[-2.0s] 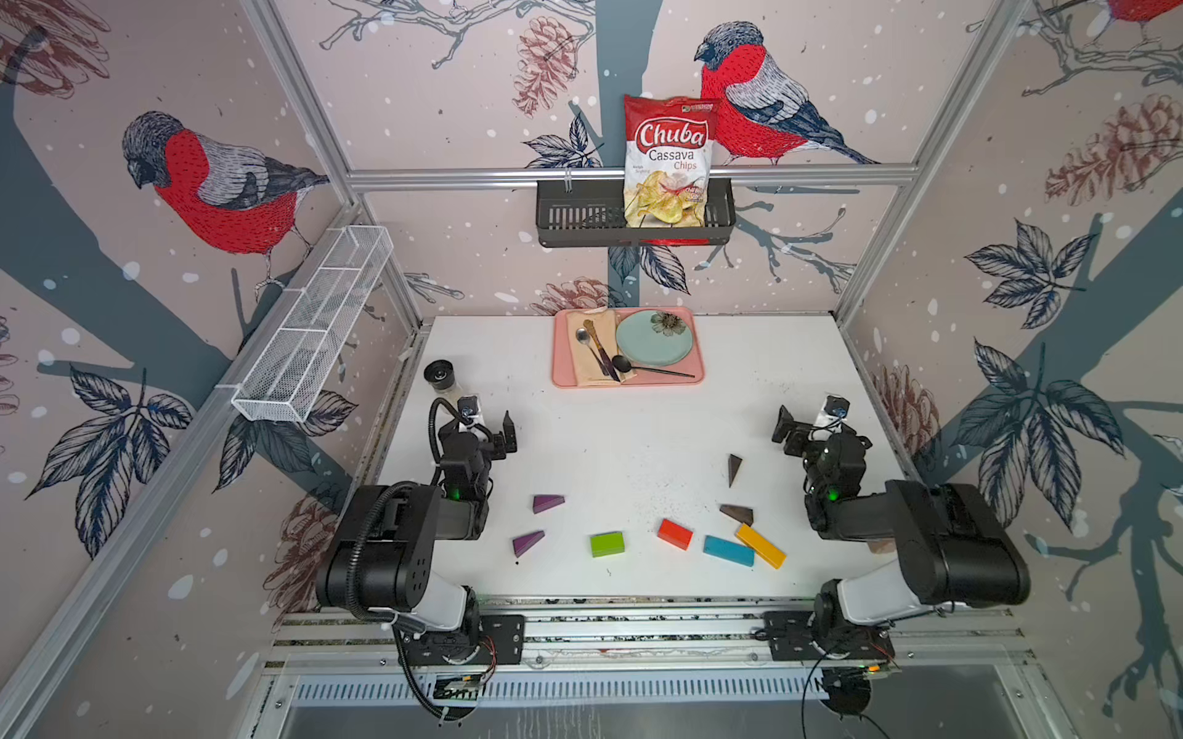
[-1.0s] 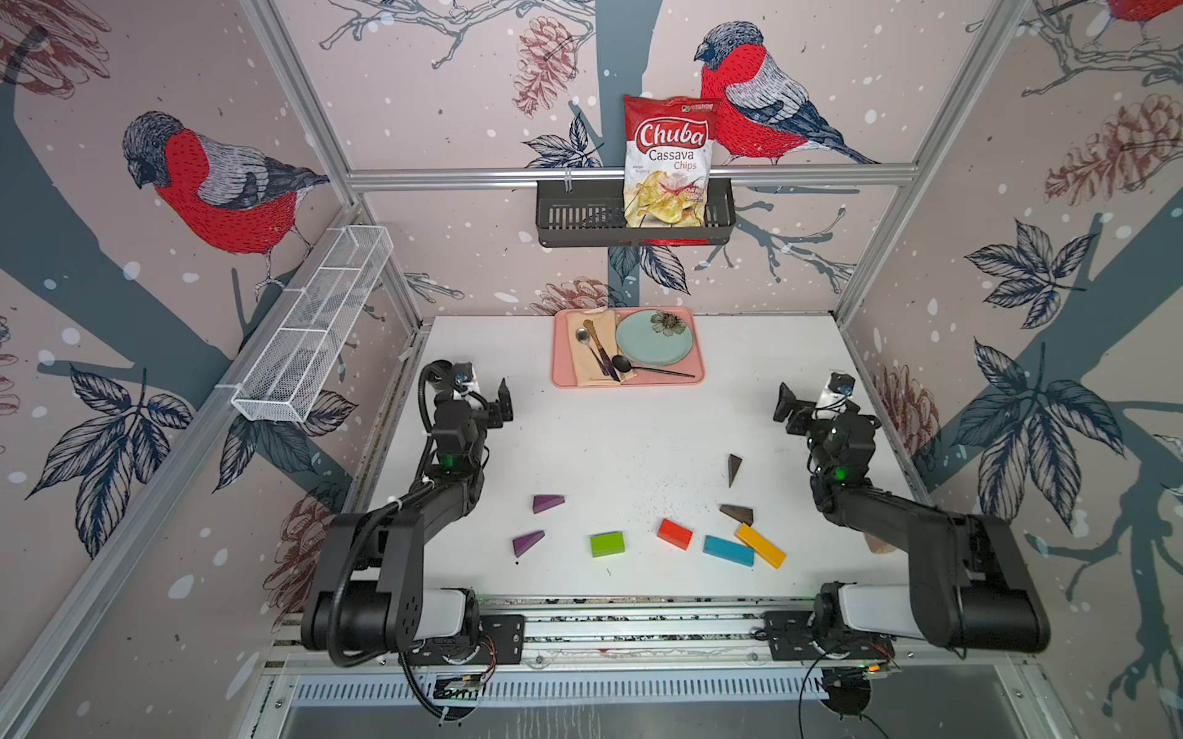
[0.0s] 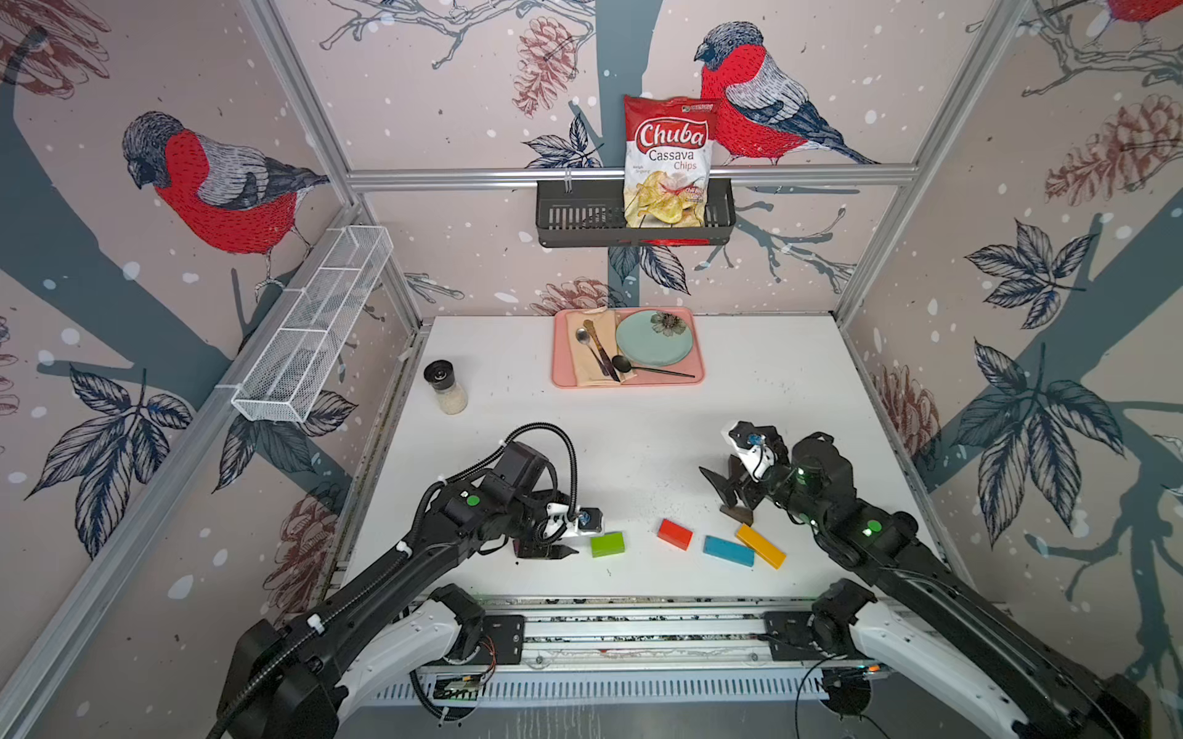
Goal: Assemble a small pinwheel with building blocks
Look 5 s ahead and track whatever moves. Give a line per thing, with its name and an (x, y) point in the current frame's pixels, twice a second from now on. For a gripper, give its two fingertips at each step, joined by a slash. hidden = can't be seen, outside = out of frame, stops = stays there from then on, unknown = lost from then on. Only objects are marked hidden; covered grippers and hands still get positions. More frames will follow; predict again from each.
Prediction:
green rectangular block: (606, 543) (606, 543) (606, 543) (606, 543) (606, 543) (606, 543) (608, 543) (616, 519) (641, 460) stops
robot's left gripper: (580, 520)/(576, 552) (579, 524)/(576, 558) (591, 508)/(589, 542) (597, 522)/(597, 556) (606, 516)/(609, 547) (604, 525)/(606, 560) (604, 524)/(607, 551) (612, 510)/(614, 525) (641, 455)/(642, 468) (636, 452)/(638, 470) (639, 430)/(643, 458)
robot's right gripper: (701, 467)/(735, 430) (681, 523)/(698, 469) (686, 524)/(705, 472) (695, 534)/(713, 481) (699, 530)/(718, 478) (700, 528)/(720, 477) (703, 522)/(725, 472) (712, 506)/(739, 460) (714, 492)/(741, 447) (719, 485)/(746, 439) (726, 478)/(754, 433)

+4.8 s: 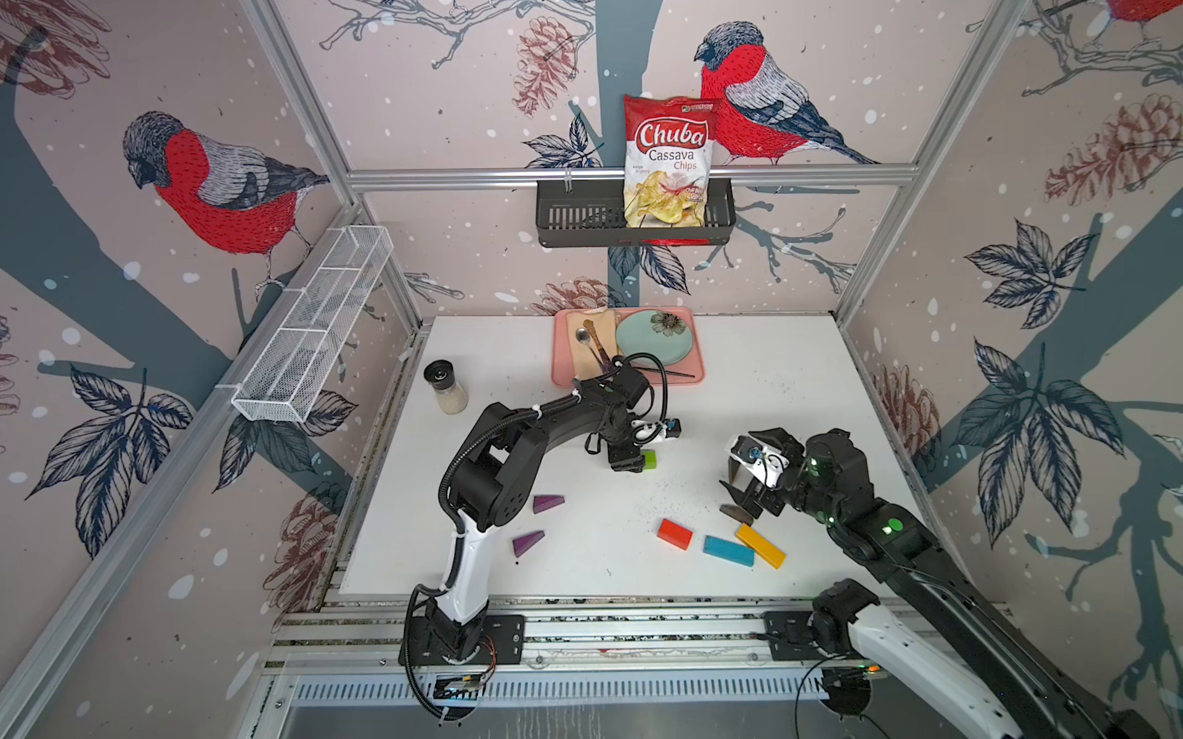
red rectangular block: (675, 534) (675, 534) (675, 534) (675, 534) (675, 534) (674, 530) (664, 471) (648, 433) (639, 436) stops
robot's left gripper: (637, 444)/(640, 471) (644, 472)/(642, 506) (672, 490)/(665, 522) (684, 513)/(674, 545) (681, 520)/(673, 548) (679, 525)/(675, 539) (666, 482)/(667, 496) (644, 427)/(646, 440) (636, 430)/(639, 442) stops
robot's right gripper: (722, 480)/(749, 435) (734, 492)/(762, 447) (747, 497)/(778, 456) (755, 487)/(791, 449) (755, 493)/(791, 455) (754, 493)/(789, 454) (752, 474)/(788, 436) (753, 443)/(789, 407) stops

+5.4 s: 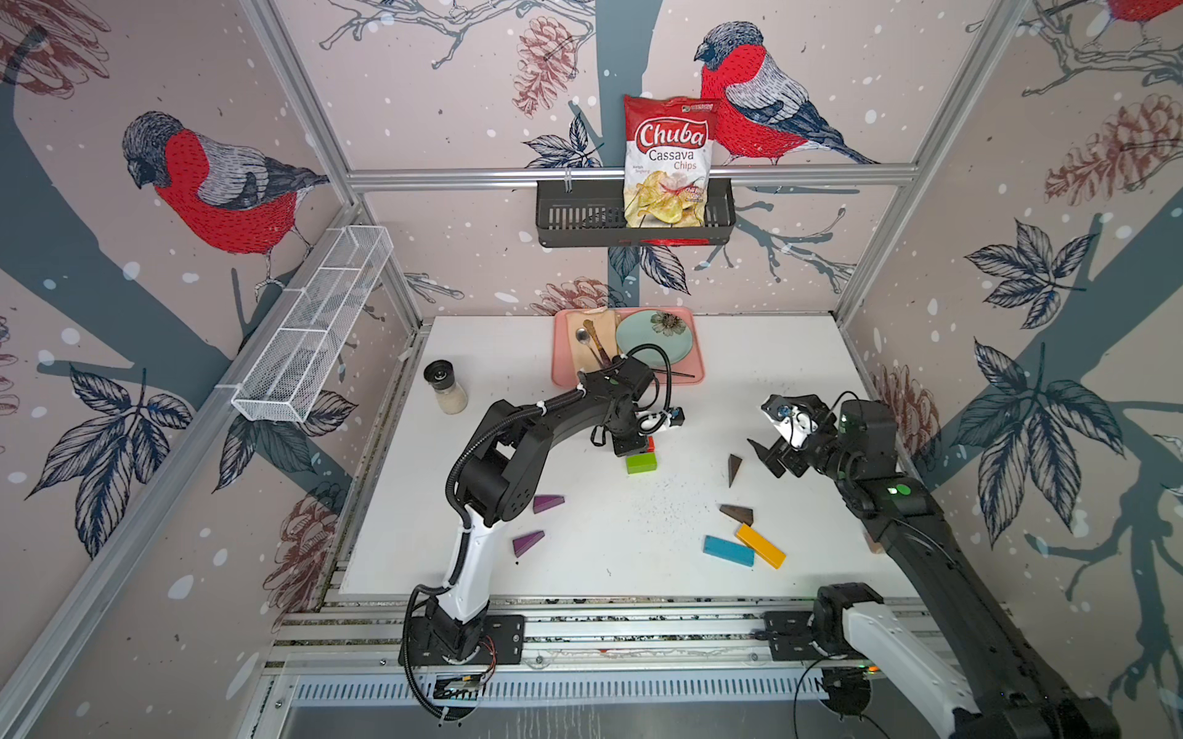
robot's left gripper: (639, 441)/(642, 453) (639, 439)/(643, 454) (640, 425)/(645, 445) (633, 448)/(637, 472) (635, 449)/(638, 468) (642, 456)/(644, 473) (642, 457)/(644, 469) (643, 452)/(644, 463) (643, 448)/(644, 463) (623, 429)/(629, 446) (559, 474)/(569, 493)
robot's right gripper: (750, 439)/(784, 401) (750, 442)/(783, 403) (750, 442)/(783, 404) (749, 444)/(781, 406) (749, 444)/(781, 406) (749, 445)/(781, 406) (749, 445)/(781, 407) (749, 445)/(782, 406) (750, 445)/(782, 407) (748, 440)/(780, 403) (695, 454)/(714, 410)

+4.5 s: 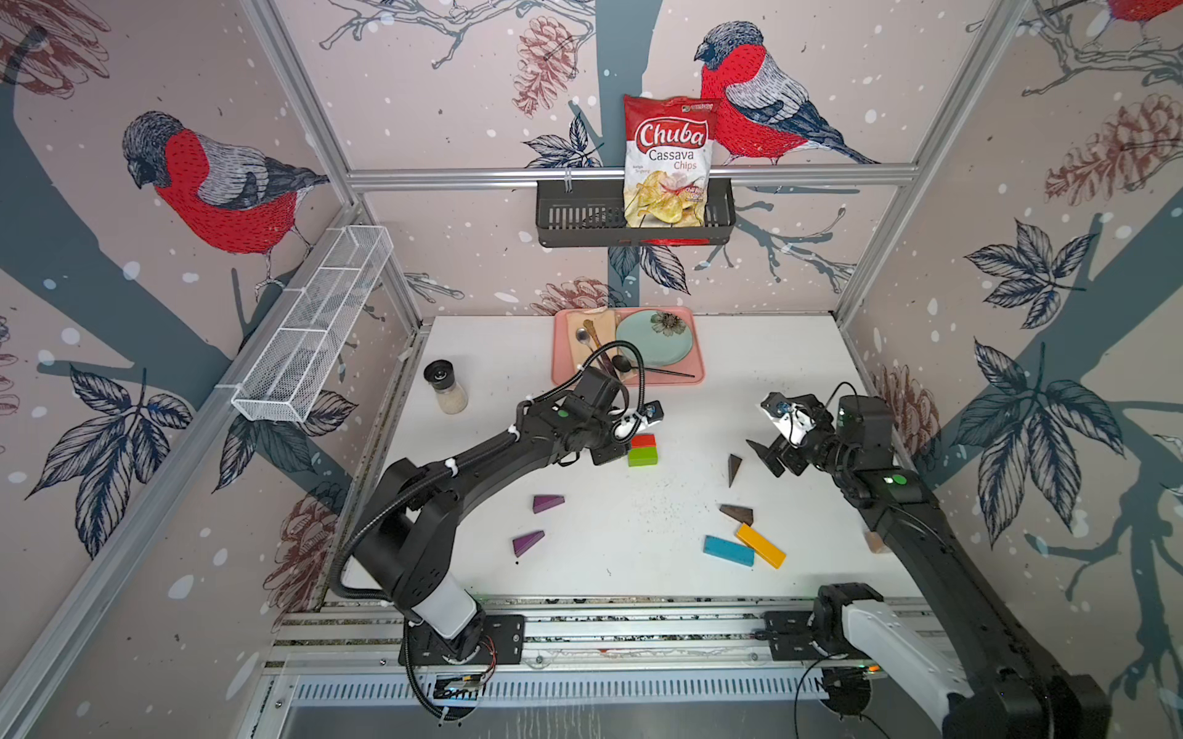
purple wedge block: (547, 503) (547, 503) (547, 503) (547, 503) (547, 503) (547, 503) (548, 503) (561, 478) (581, 437) (595, 412) (607, 411)
robot's left gripper: (623, 429)/(629, 446) (559, 474)/(569, 493) (532, 494)/(541, 516) (536, 490)/(544, 512) (535, 493)/(544, 514) (537, 496)/(545, 513) (539, 501)/(544, 512) (549, 485)/(553, 496) (575, 427)/(577, 438) (589, 407)/(589, 417) (608, 403)/(605, 412)
robot's right gripper: (748, 440)/(780, 403) (695, 454)/(714, 410) (684, 456)/(703, 412) (686, 455)/(707, 412) (690, 454)/(711, 411) (692, 453)/(713, 411) (694, 452)/(715, 410) (712, 430)/(737, 391) (720, 409)/(745, 372) (729, 410)/(756, 374) (731, 417)/(759, 382)

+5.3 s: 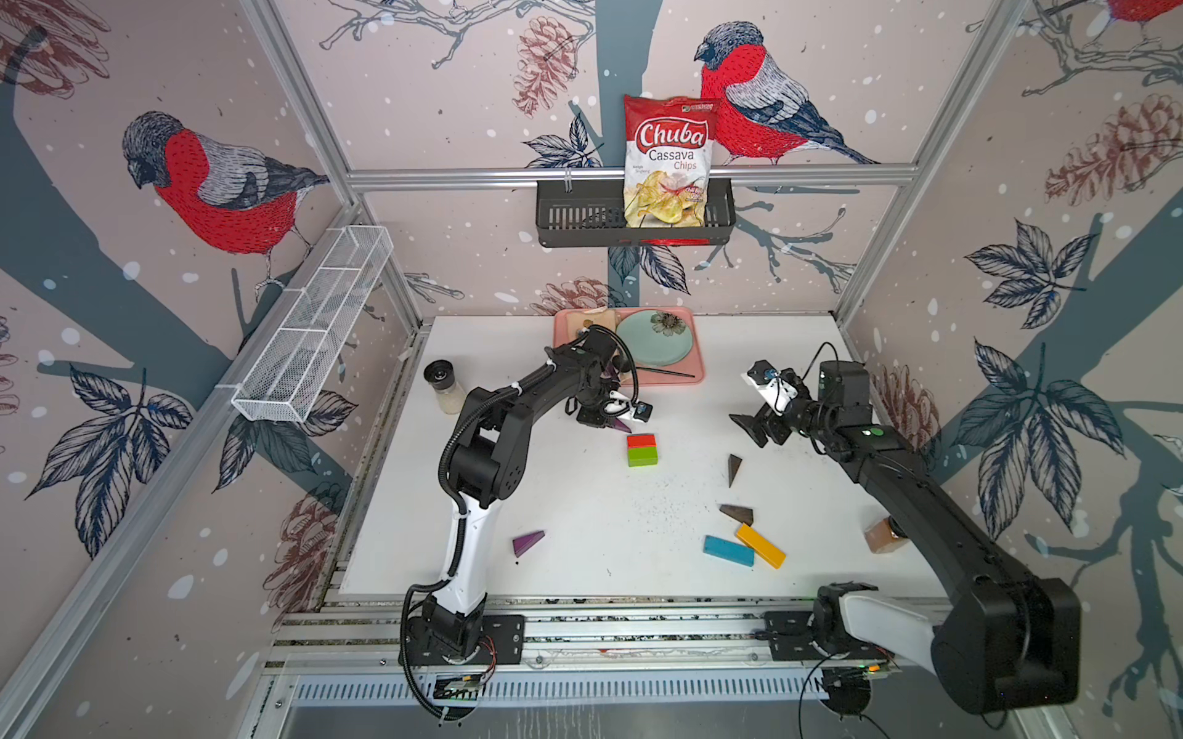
robot's left gripper: (616, 417)/(612, 426) (615, 421)/(612, 430) (615, 421)/(610, 435) (611, 418)/(606, 434) (611, 411)/(606, 427) (608, 406)/(605, 423) (573, 423)/(578, 441) (522, 518)/(529, 546) (513, 526)/(524, 550) stops
robot's right gripper: (731, 415)/(759, 380) (734, 415)/(762, 380) (735, 415)/(763, 380) (735, 415)/(763, 381) (735, 414)/(763, 380) (735, 415)/(763, 381) (723, 432)/(747, 394) (690, 476)/(705, 430) (694, 469)/(716, 425) stops

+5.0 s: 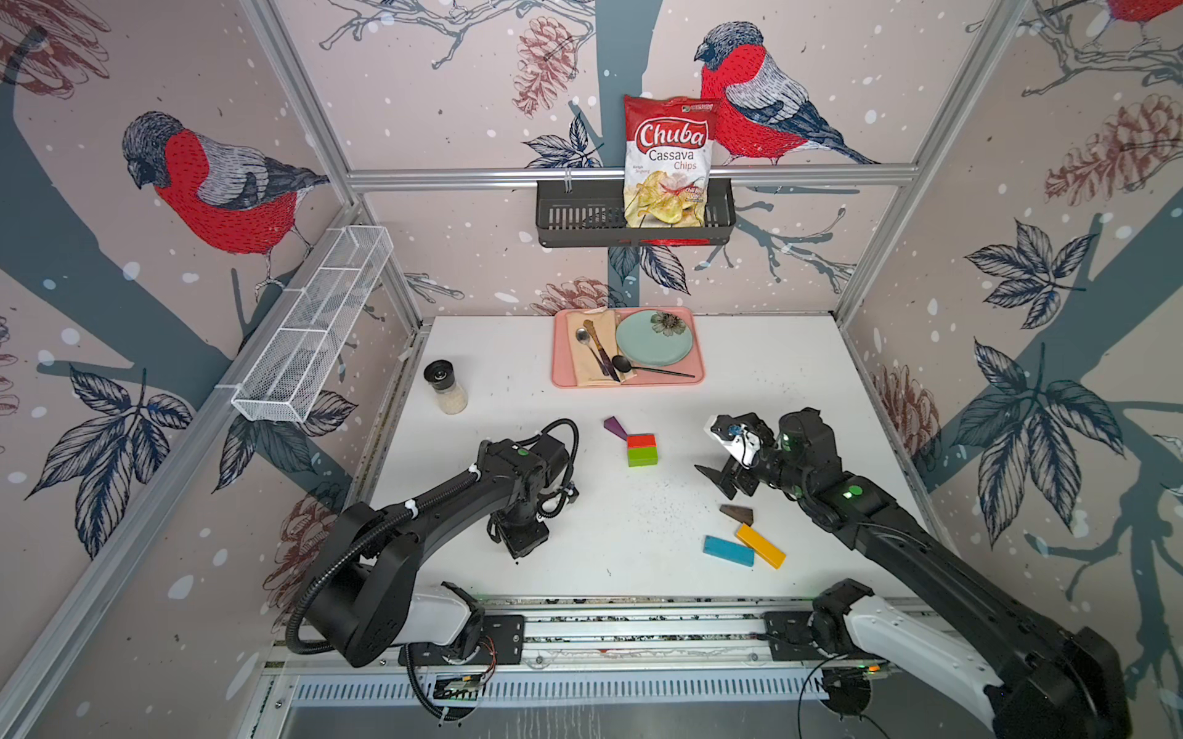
robot's left gripper: (512, 532)/(524, 555) (511, 541)/(523, 562) (514, 542)/(524, 559) (514, 546)/(521, 558) (524, 530)/(530, 541) (562, 477)/(567, 487) (589, 452)/(593, 462) (598, 457)/(602, 467) stops
robot's right gripper: (697, 465)/(721, 423) (701, 464)/(726, 423) (703, 463)/(728, 422) (705, 463)/(731, 422) (717, 453)/(745, 414) stops

